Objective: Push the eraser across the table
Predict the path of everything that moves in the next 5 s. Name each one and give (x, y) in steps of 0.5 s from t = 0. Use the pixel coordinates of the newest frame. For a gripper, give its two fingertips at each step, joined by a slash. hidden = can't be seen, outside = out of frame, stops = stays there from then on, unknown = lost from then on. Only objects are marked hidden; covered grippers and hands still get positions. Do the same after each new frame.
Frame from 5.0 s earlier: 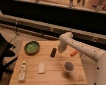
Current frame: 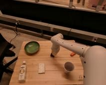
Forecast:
robot's right gripper: (54, 56)/(54, 56) (54, 57)/(54, 57) (54, 57)/(53, 57) (53, 58)/(53, 57) (54, 57)/(53, 57) (55, 57)/(54, 56) (56, 55)/(56, 54) (57, 54)/(56, 54) (57, 54)/(56, 54) (56, 54)/(55, 54) (56, 54)/(55, 54)

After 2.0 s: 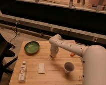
black rectangular eraser: (53, 52) (53, 52) (53, 52) (53, 52) (53, 52) (53, 52) (53, 52) (52, 53) (51, 53) (49, 53) (46, 52)
robot's right gripper: (54, 57)/(53, 57) (55, 57)/(54, 56) (56, 55)/(56, 54) (57, 54)/(56, 54) (57, 54)/(56, 54) (56, 54)/(55, 54) (56, 54)/(55, 54) (55, 54)/(55, 54) (53, 55)/(53, 54) (50, 55)/(49, 55) (43, 57)/(42, 56)

